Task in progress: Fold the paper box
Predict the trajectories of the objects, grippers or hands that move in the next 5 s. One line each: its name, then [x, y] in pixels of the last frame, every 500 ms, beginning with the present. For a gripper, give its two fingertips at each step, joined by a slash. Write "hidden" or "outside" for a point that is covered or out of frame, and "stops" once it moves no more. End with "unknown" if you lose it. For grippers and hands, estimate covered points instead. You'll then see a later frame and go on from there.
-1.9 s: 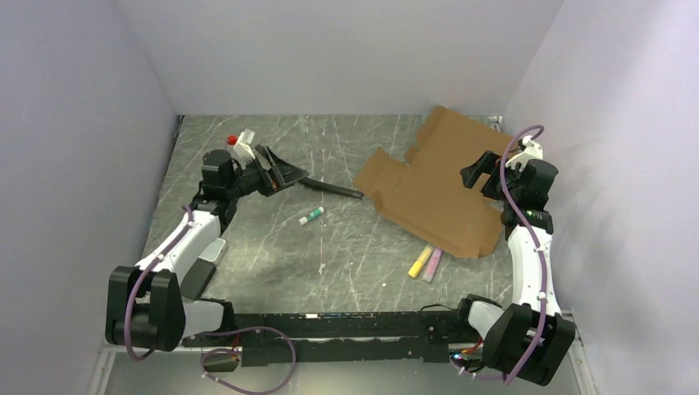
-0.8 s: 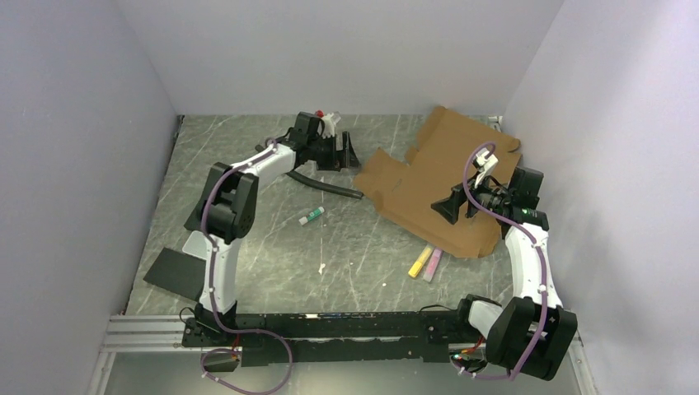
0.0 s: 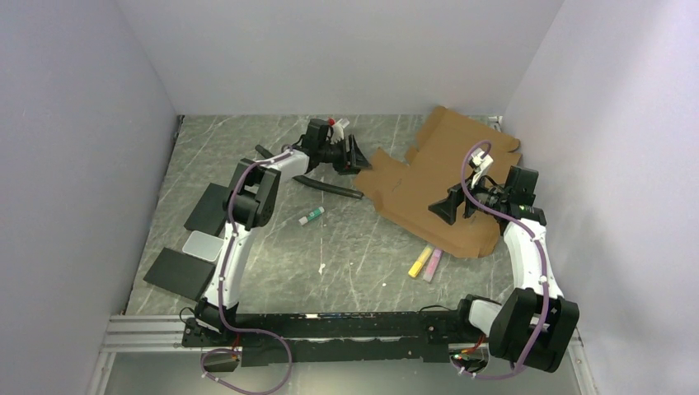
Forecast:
brown cardboard box blank: [444, 185] [444, 185] [432, 172] [410, 165] [389, 164] [360, 160] [346, 176] [347, 187] stops
robot's left gripper: [363, 172]/[372, 168] [373, 176]/[373, 176] [374, 152]/[374, 152] [353, 144]/[353, 144] [329, 143]/[329, 143] [303, 141]/[303, 141] [287, 166]/[287, 166] [283, 177]/[283, 177] stops
robot's right gripper: [430, 206]/[448, 190] [430, 206]/[448, 190] [430, 208]/[446, 190] [431, 206]/[446, 185] [425, 212]/[439, 192] [417, 230]/[418, 199] [414, 230]/[406, 198] [404, 237]/[390, 215] [408, 242]/[394, 222] [407, 247]/[396, 231] [404, 247]/[396, 236]

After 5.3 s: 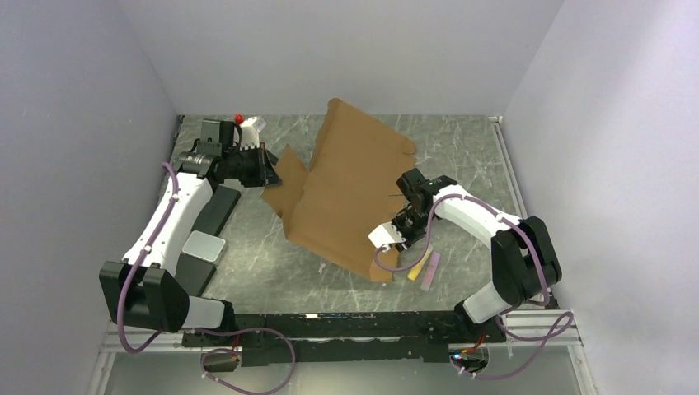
robot's left gripper: [281, 182]/[281, 182] [283, 180]/[283, 180] [283, 178]/[283, 178] [284, 182]/[284, 182] [285, 182]/[285, 182] [288, 179]/[291, 178] [289, 179]/[290, 178] [290, 171]/[290, 171] [277, 179]/[277, 179] [274, 200]/[274, 200] [280, 207]/[280, 207]
robot's right gripper: [402, 244]/[397, 238] [400, 242]/[400, 242] [400, 238]/[399, 238] [399, 242]/[399, 241] [400, 244]/[400, 243] [400, 242]/[400, 242] [400, 241]/[400, 241] [411, 231]/[411, 231] [415, 214]/[416, 200] [410, 205]/[429, 191] [416, 207]/[421, 207]

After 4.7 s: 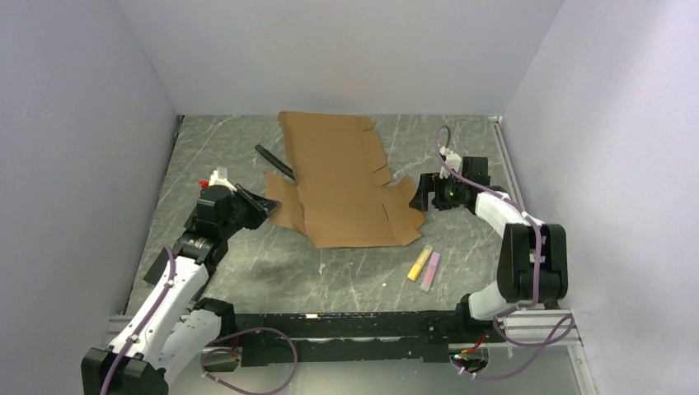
brown cardboard box blank: [341, 183] [346, 186] [358, 176] [374, 159] [380, 157] [383, 158] [383, 160] [376, 168] [370, 168] [355, 162] [341, 167]
robot's left gripper: [278, 203]/[278, 203] [279, 210]/[282, 207] [264, 189]/[284, 183] [249, 160]/[278, 159] [248, 158]/[277, 169] [252, 160]/[279, 168] [263, 132]/[277, 136] [268, 117]/[276, 127] [289, 129]/[289, 132] [267, 133]/[267, 133] [265, 166]/[265, 166]
robot's right gripper: [411, 204]/[432, 202] [419, 197]/[419, 197] [429, 146]/[429, 146] [419, 113]/[419, 112] [428, 102]/[428, 102] [434, 92]/[434, 91] [432, 93]/[432, 92] [429, 96]/[429, 96] [427, 99]/[427, 99] [425, 99]/[425, 99] [401, 116]/[401, 116]

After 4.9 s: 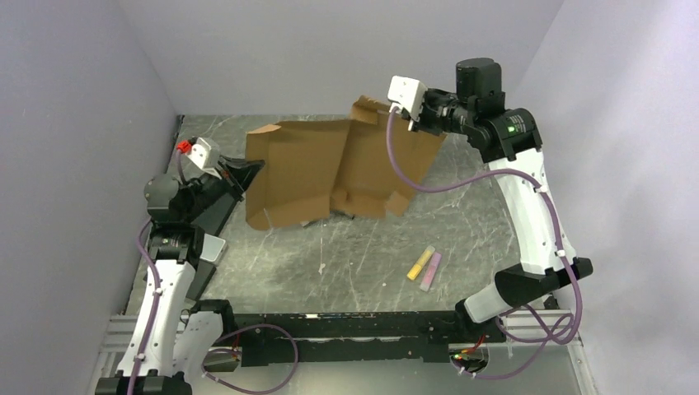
brown cardboard box blank: [340, 167] [349, 169] [344, 182] [343, 188] [343, 193] [345, 196] [346, 198] [349, 197] stops
robot's left gripper: [263, 160]/[263, 160] [268, 161]/[268, 161] [271, 179]/[271, 179] [271, 186]/[271, 186] [273, 188]/[273, 188] [278, 195]/[278, 195] [281, 197]/[281, 197] [283, 190]/[283, 190] stops
robot's right gripper: [405, 112]/[405, 112] [405, 93]/[405, 93] [390, 121]/[390, 120] [387, 139]/[388, 138] [389, 153]/[390, 146] [402, 140]/[406, 133] [395, 161]/[398, 150] [398, 169]/[406, 145] [447, 172]/[467, 161] [431, 183]/[443, 177] [430, 171]/[432, 171]

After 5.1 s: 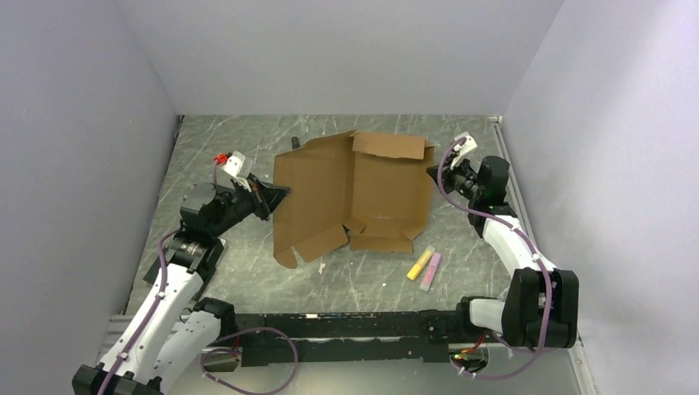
brown cardboard box blank: [352, 195] [354, 185] [357, 175] [361, 169] stops
robot's left gripper: [289, 189]/[289, 189] [301, 187]/[301, 187] [306, 167]/[306, 167] [308, 179]/[308, 179] [306, 181]/[306, 181] [307, 183]/[307, 183] stops
robot's right gripper: [428, 169]/[429, 168] [423, 166]/[423, 166] [423, 144]/[424, 144] [422, 154]/[423, 153] [420, 165]/[429, 158] [428, 166]/[443, 147] [435, 145]/[447, 130] [423, 120]/[437, 108] [446, 139]/[458, 133] [439, 160]/[445, 157] [432, 151]/[432, 151]

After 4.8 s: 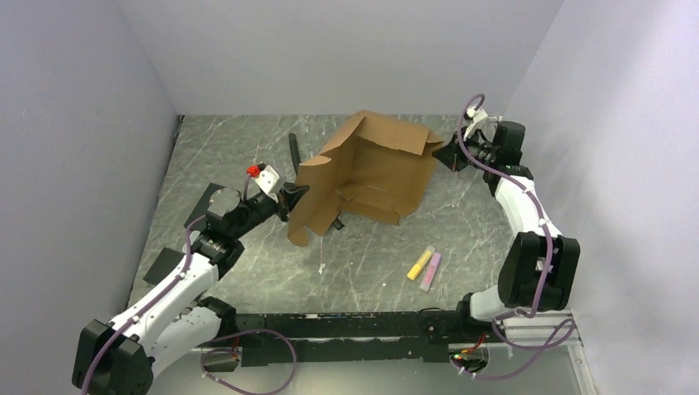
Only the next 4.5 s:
robot's left gripper: [308, 187]/[308, 187] [311, 185]/[311, 185] [323, 182]/[323, 182] [323, 187]/[323, 187] [323, 191]/[323, 191] [326, 179]/[326, 179] [331, 177]/[331, 177] [326, 171]/[326, 171] [327, 155]/[327, 155] [327, 151]/[327, 151]
robot's right gripper: [433, 153]/[434, 153] [425, 147]/[425, 147] [405, 149]/[406, 149] [413, 144]/[414, 144] [440, 141]/[440, 141] [434, 149]/[434, 148] [448, 145]/[448, 145] [448, 144]/[449, 144] [441, 147]/[441, 147] [436, 152]/[436, 152]

